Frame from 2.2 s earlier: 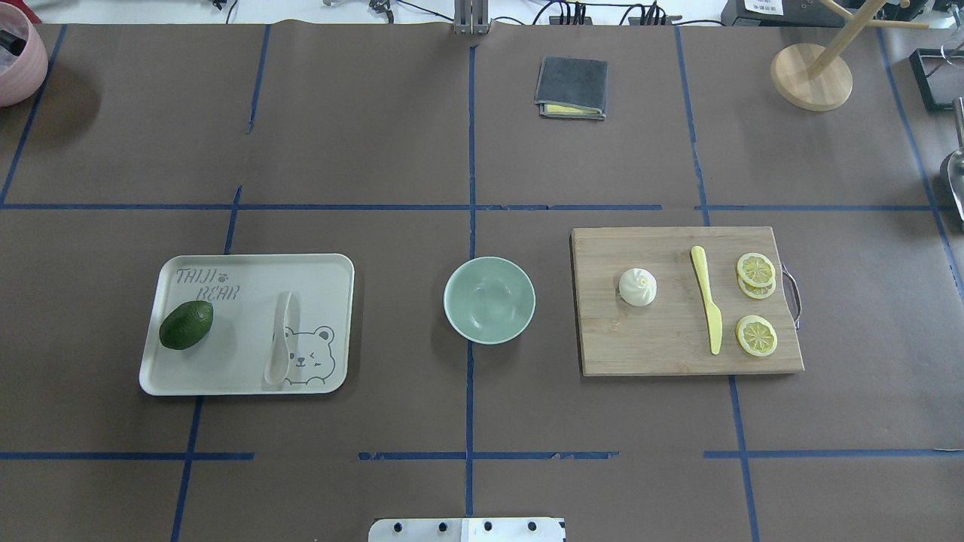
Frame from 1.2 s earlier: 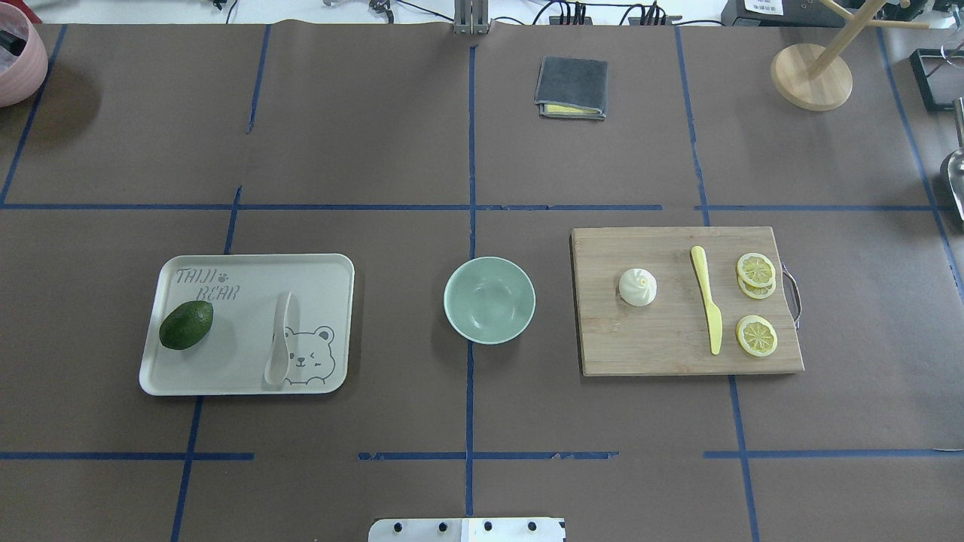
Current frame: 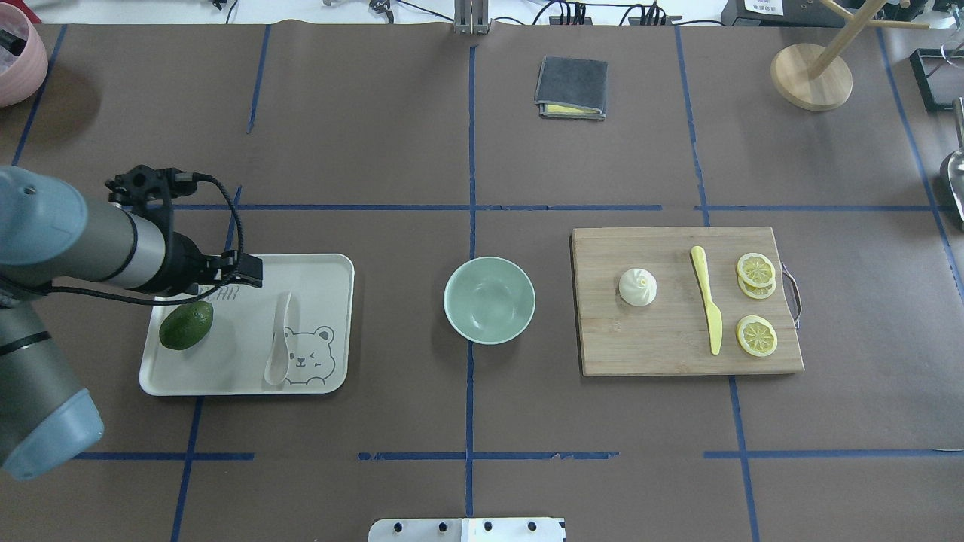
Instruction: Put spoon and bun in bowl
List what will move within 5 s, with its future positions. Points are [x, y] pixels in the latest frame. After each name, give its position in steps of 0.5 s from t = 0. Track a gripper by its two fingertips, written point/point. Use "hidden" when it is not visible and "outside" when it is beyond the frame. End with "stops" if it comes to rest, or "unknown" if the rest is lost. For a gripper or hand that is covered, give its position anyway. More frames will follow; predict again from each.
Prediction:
white ceramic spoon: [280, 340] [280, 340] [280, 340] [280, 340] [282, 336] [284, 330] [304, 307] [368, 291] [445, 290] [491, 285] [493, 281]
robot's left gripper: [223, 298]/[280, 291] [253, 314]/[304, 307] [262, 317]/[309, 312] [267, 321]/[305, 317] [270, 323]/[302, 320] [281, 317]/[291, 316] [312, 274]/[322, 272] [395, 244]/[405, 240] [450, 257]/[459, 253] [485, 268]/[494, 264] [454, 239]/[487, 221]
robot's right gripper: outside outside [943, 159]/outside [938, 160]/outside [937, 160]/outside [929, 163]/outside [857, 185]/[915, 197] [739, 206]/[796, 220] [652, 224]/[708, 237] [627, 244]/[682, 255] [617, 265]/[671, 273]

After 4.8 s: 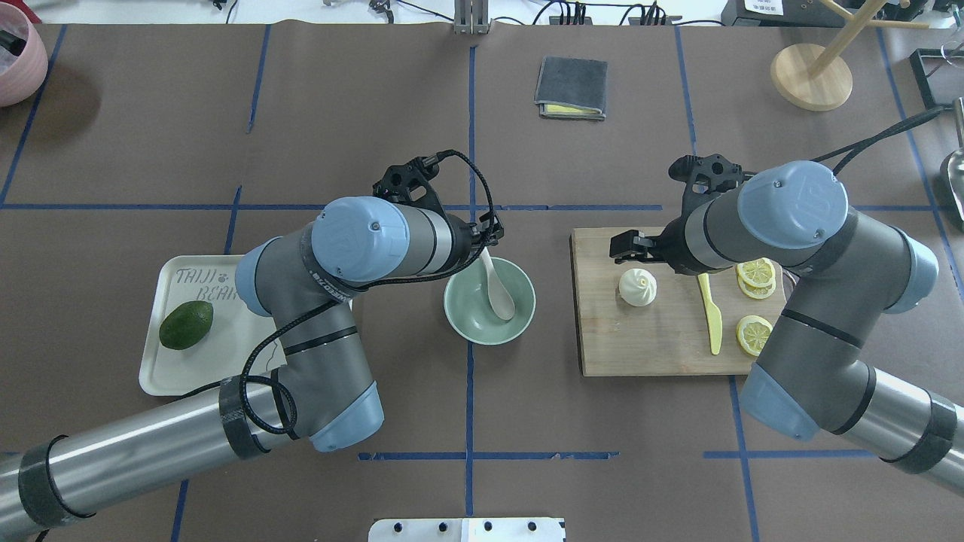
white steamed bun: [637, 286] [637, 286] [637, 286] [631, 281] [597, 266] [553, 266] [510, 283] [501, 300] stops
robot's left gripper: [472, 249]/[491, 239] [418, 230]/[465, 200] [379, 208]/[426, 176] [319, 191]/[368, 162] [203, 168]/[259, 152] [74, 146]/[138, 145] outside/[49, 142] outside/[9, 155] outside outside outside
robot's right gripper: [620, 257]/[675, 266] [615, 275]/[668, 282] [623, 281]/[661, 285] [631, 277]/[641, 278] [580, 248]/[589, 250] [521, 269]/[528, 270] [490, 278]/[501, 280] [461, 270]/[517, 279] [465, 266]/[524, 275] [530, 242]/[594, 244] [639, 211]/[705, 205]

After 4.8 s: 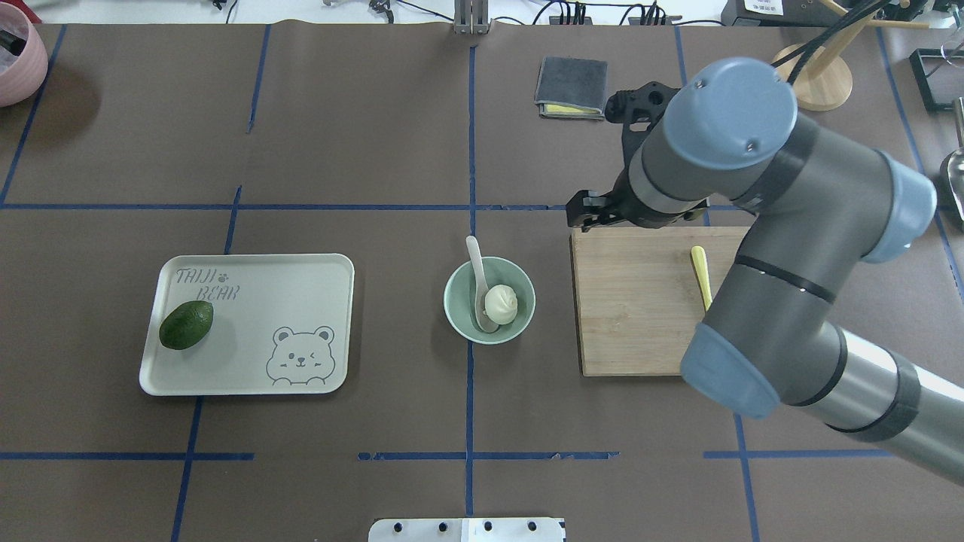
robot's right gripper: [602, 221]/[667, 217] [722, 189]/[788, 179] [880, 177]/[942, 162] outside outside outside outside outside outside stops

